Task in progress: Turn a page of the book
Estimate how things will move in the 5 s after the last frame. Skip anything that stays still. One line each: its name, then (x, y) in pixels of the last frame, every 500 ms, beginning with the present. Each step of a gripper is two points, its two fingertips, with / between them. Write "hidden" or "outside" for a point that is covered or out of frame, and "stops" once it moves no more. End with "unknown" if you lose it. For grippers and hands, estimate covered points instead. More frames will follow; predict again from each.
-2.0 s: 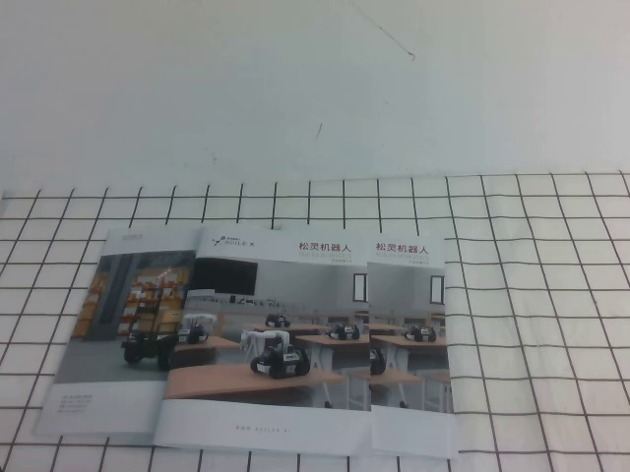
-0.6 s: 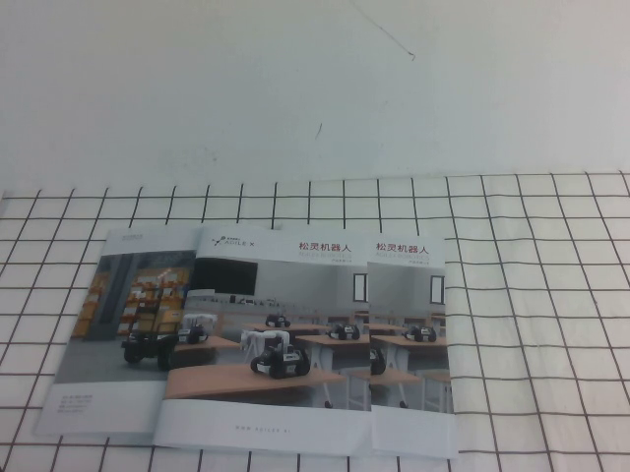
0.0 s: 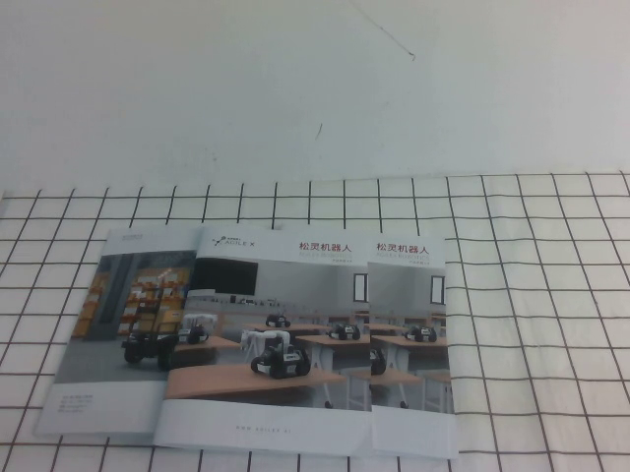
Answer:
robot's left gripper: outside outside outside outside outside (25, 256)/(25, 256) (151, 327)/(152, 327) (177, 366)/(177, 366) (183, 378)/(183, 378) stops
robot's right gripper: outside outside outside outside outside outside (475, 303)/(475, 303) (449, 290)/(449, 290) (420, 296)/(427, 294) (367, 322)/(383, 317) (361, 335)/(377, 332)

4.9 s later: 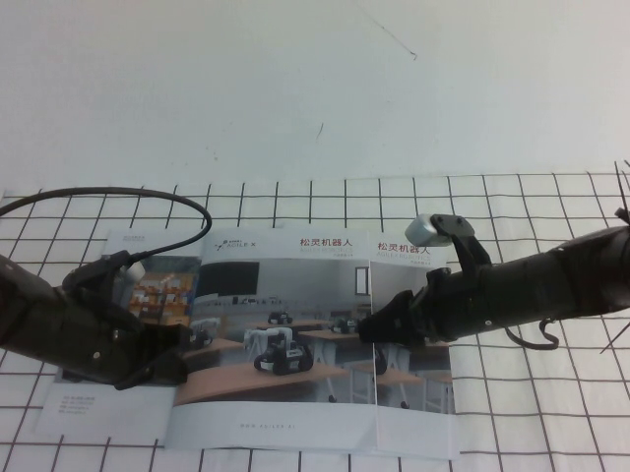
robotics brochure with classroom cover: (278, 336) (278, 336) (272, 324) (269, 324) (268, 323) (268, 322) (268, 322) (269, 325) (270, 325) (275, 321) (275, 321)
robot's left gripper: (184, 379)/(184, 379) (183, 378)/(183, 378) (182, 378)/(182, 378) (182, 378)/(182, 378) (183, 379)/(183, 379) (183, 380)/(183, 380) (183, 380)/(183, 380) (183, 380)/(183, 380) (190, 376)/(190, 376) (200, 342)/(200, 342) (155, 245)/(155, 245)
robot's right gripper: (361, 331)/(377, 327) (354, 336)/(370, 333) (323, 306)/(333, 304) (292, 307)/(299, 302) (284, 303)/(295, 297) (273, 262)/(283, 255) (274, 241)/(285, 230) (271, 279)/(282, 270) (261, 273)/(271, 266) (247, 261)/(255, 254) (247, 261)/(254, 254)

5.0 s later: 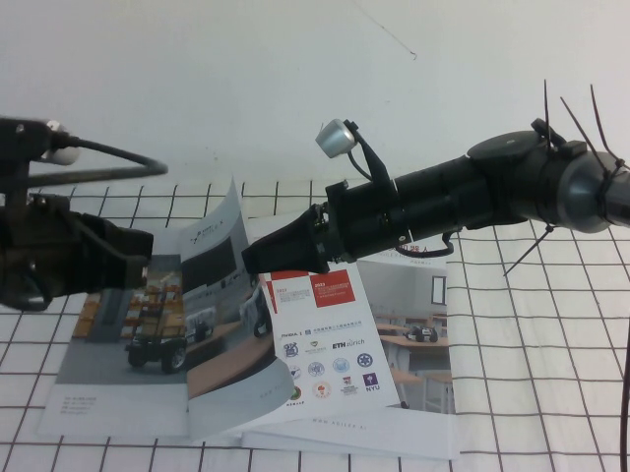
robotics brochure with classroom cover: (275, 321) (275, 321) (275, 321) (275, 321) (273, 321) (227, 315) (196, 315) (190, 322) (184, 329) stops
robot's left gripper: (155, 245)/(155, 245) (232, 329)/(232, 329) (298, 321)/(298, 321) (288, 319)/(288, 319) (234, 297)/(234, 297) (155, 275)/(155, 275) (61, 296)/(61, 296) (121, 383)/(121, 383) (129, 312)/(129, 312) (114, 262)/(114, 262) (162, 340)/(162, 340)
robot's right gripper: (247, 261)/(254, 254) (247, 259)/(255, 251) (247, 257)/(255, 249) (249, 261)/(257, 253) (310, 173)/(315, 166) (348, 232)/(349, 232) (338, 237)/(338, 237) (340, 234)/(340, 234) (410, 150)/(410, 150) (604, 8)/(604, 8) outside

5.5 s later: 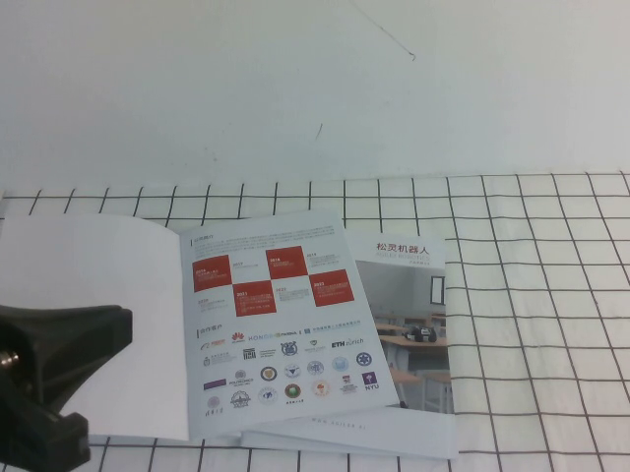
robot's left gripper: (125, 323)/(125, 323) (136, 347)/(136, 347) (137, 356)/(137, 356) outside outside outside stops

